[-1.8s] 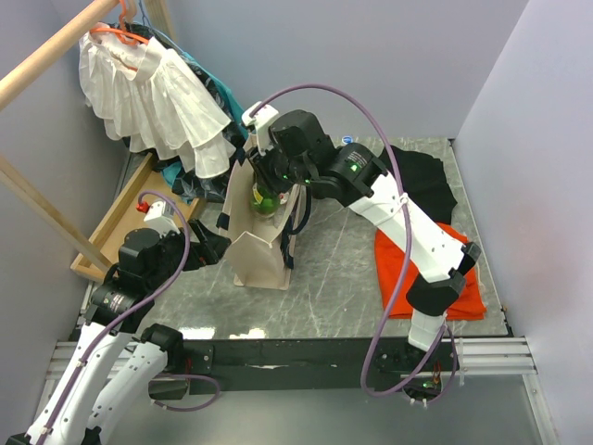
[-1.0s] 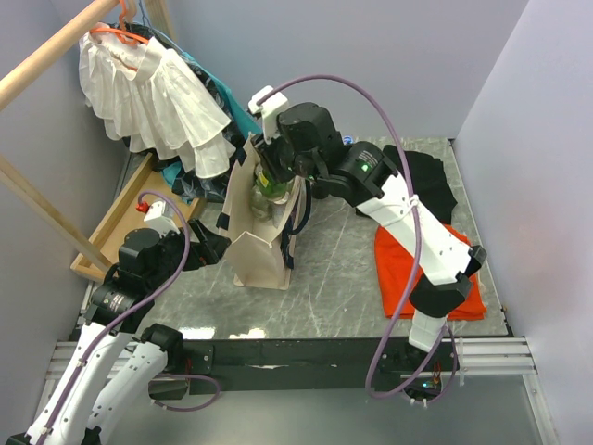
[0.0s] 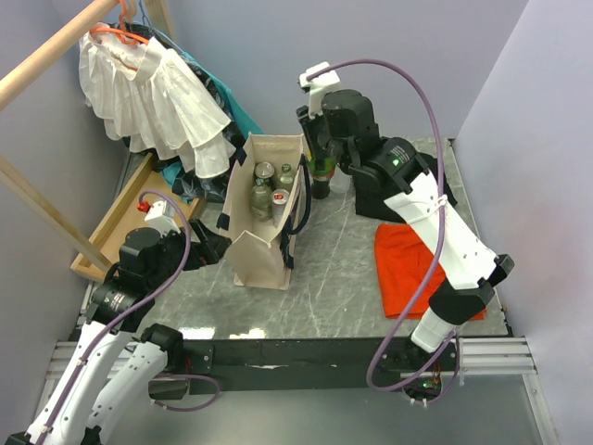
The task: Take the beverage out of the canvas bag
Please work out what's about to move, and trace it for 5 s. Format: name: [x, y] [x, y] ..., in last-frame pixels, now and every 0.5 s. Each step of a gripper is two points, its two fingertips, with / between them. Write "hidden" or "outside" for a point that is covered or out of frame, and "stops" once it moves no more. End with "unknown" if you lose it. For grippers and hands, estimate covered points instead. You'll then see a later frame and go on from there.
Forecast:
green glass bottle: [321, 160] [350, 165] [350, 170] [349, 176] [345, 182] [343, 185] stops
robot's right gripper: [309, 131]/[321, 126] [344, 136]/[355, 134] [350, 146]/[361, 145] [350, 152]/[360, 152] [343, 160]/[352, 160] [342, 160]/[351, 159] [340, 162]/[349, 162] [339, 162]/[349, 162] [337, 164]/[346, 164] [333, 162]/[350, 162] [338, 153]/[356, 153]

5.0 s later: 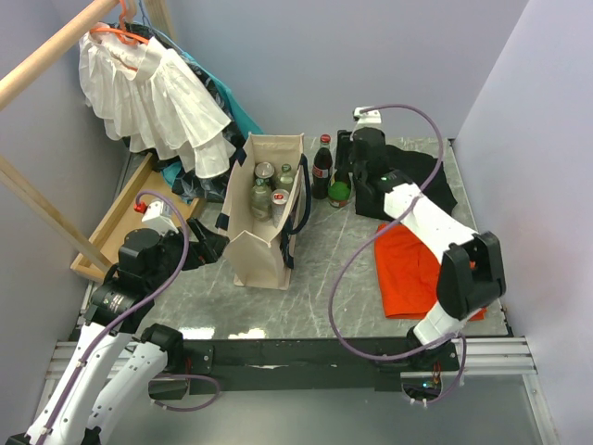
robot's left gripper: [200, 244]/[227, 238] [200, 244]/[227, 238] [200, 244]/[227, 238] [200, 244]/[227, 238] [201, 244]/[228, 239] [203, 245]/[229, 240] [212, 247]/[238, 244] [211, 250]/[239, 246] [207, 252]/[235, 245] [207, 247]/[235, 245] [207, 235]/[234, 236]
robot's right gripper: [339, 152]/[357, 152] [313, 135]/[336, 130] [268, 160]/[288, 148] [267, 200]/[282, 189] [276, 213]/[291, 202] [273, 226]/[288, 216] [247, 190]/[264, 179] [250, 184]/[267, 175] [255, 201]/[270, 194] [256, 198]/[271, 190] [260, 200]/[278, 190]

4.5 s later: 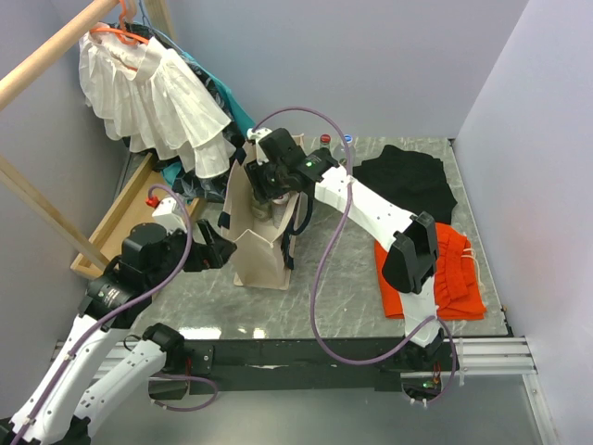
robot's left gripper: [207, 247]/[235, 245] [207, 235]/[234, 236] [225, 219]/[254, 222] [225, 228]/[253, 235] [237, 242]/[262, 249] stops
robot's right gripper: [256, 198]/[271, 190] [260, 200]/[278, 190] [265, 196]/[284, 187] [272, 215]/[291, 207] [273, 210]/[294, 202] [270, 202]/[291, 194] [271, 201]/[292, 193] [274, 200]/[296, 191] [270, 202]/[291, 193] stops

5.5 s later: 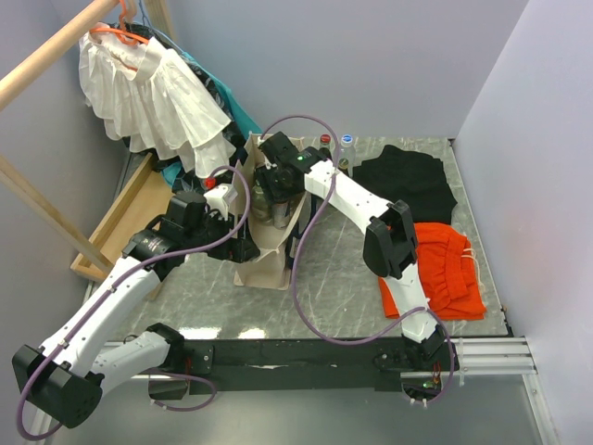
silver and blue can: [281, 210] [281, 210] [281, 210] [280, 209] [280, 205] [278, 202] [275, 199] [273, 199] [274, 197] [278, 190] [284, 182]
robot's left gripper: [233, 246]/[259, 252] [233, 245]/[259, 252] [233, 246]/[259, 252] [233, 246]/[259, 252] [233, 246]/[259, 252] [228, 242]/[255, 249] [223, 239]/[251, 245] [214, 236]/[244, 241] stops
robot's right gripper: [271, 203]/[288, 196] [272, 204]/[288, 197] [272, 204]/[288, 197] [270, 201]/[287, 194] [269, 196]/[285, 189] [267, 194]/[284, 186] [263, 193]/[281, 185] [263, 194]/[280, 184] [262, 193]/[280, 182] [265, 184]/[284, 173] [273, 174]/[293, 162]

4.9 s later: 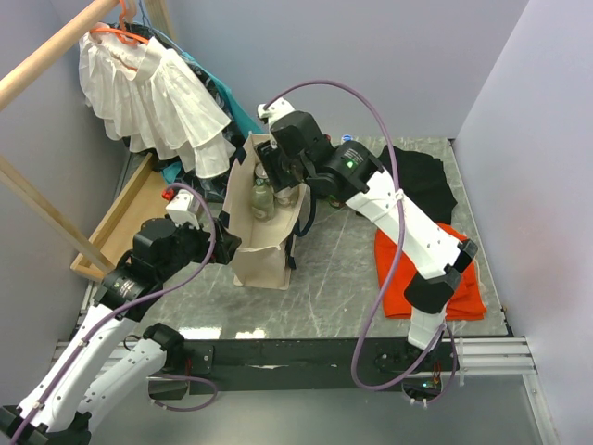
silver and blue can: [284, 182] hidden hidden [340, 176] [332, 184] [326, 187] [324, 190] [321, 190] [317, 192] stops
robot's right gripper: [272, 175]/[292, 164] [283, 162]/[305, 151] [306, 159]/[329, 149] [334, 163]/[356, 158] [326, 171]/[346, 167] [317, 177]/[336, 173] [316, 179]/[334, 174] [313, 179]/[330, 175] [310, 182]/[327, 178] stops

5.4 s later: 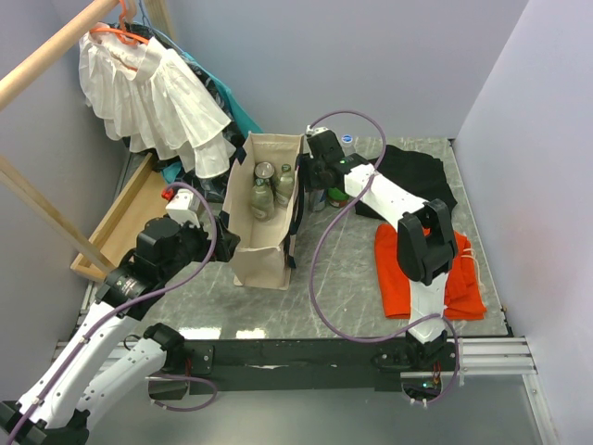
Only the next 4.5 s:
robot's right gripper: [309, 185]/[326, 182] [309, 185]/[326, 182] [310, 185]/[326, 182] [309, 185]/[329, 181] [310, 182]/[330, 177] [310, 173]/[332, 169] [307, 167]/[330, 161] [290, 161]/[314, 152] [267, 163]/[291, 151] [254, 181]/[275, 168]

